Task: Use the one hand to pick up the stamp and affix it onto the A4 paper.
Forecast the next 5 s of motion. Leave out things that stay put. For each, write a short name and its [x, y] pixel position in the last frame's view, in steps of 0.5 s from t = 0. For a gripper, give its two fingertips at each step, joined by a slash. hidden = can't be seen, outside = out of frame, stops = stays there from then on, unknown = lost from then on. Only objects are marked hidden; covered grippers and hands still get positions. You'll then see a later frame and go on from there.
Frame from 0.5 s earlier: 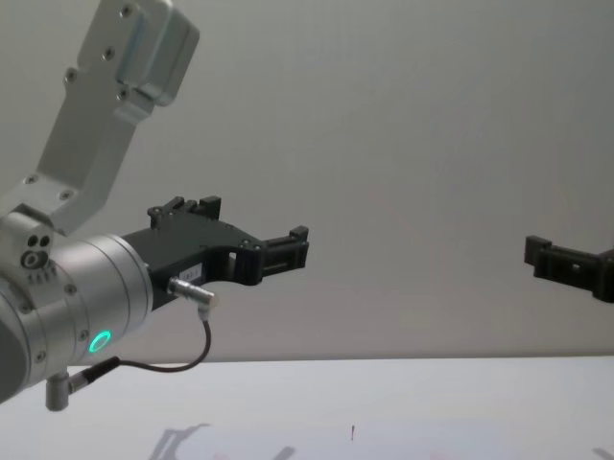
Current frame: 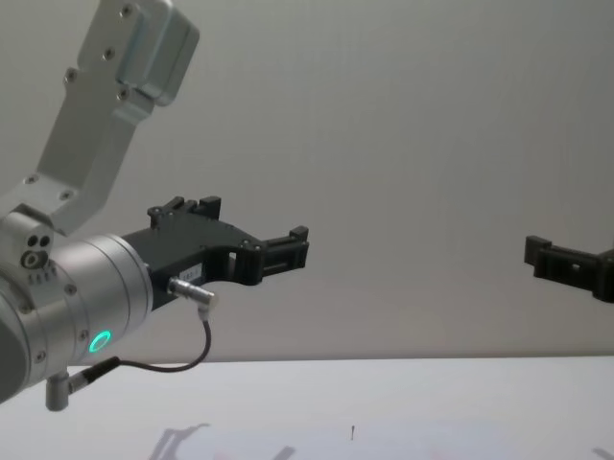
right gripper: [532, 250]/[612, 223] [559, 272]/[612, 246] [586, 294]/[612, 269] [612, 316]/[612, 292] outside outside outside outside outside outside [567, 377]/[600, 364]

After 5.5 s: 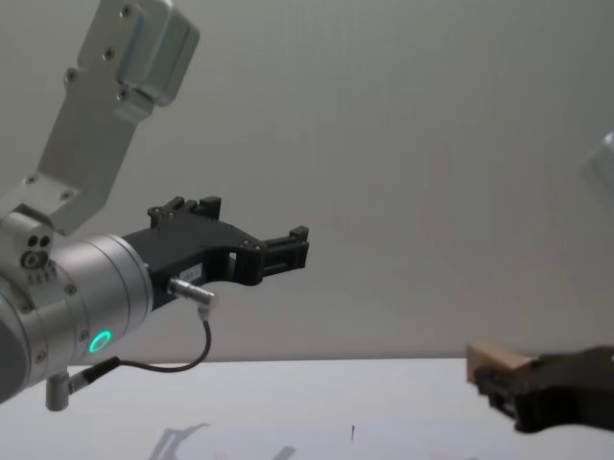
wooden block stamp: [499, 370] [483, 446] [482, 454] [478, 417] [505, 320] hidden hidden hidden hidden hidden hidden
right gripper: [483, 380]/[515, 367] [467, 458]/[499, 446] [467, 458]/[500, 456] [463, 425]/[496, 417] [488, 333]/[521, 320] outside outside outside outside outside outside

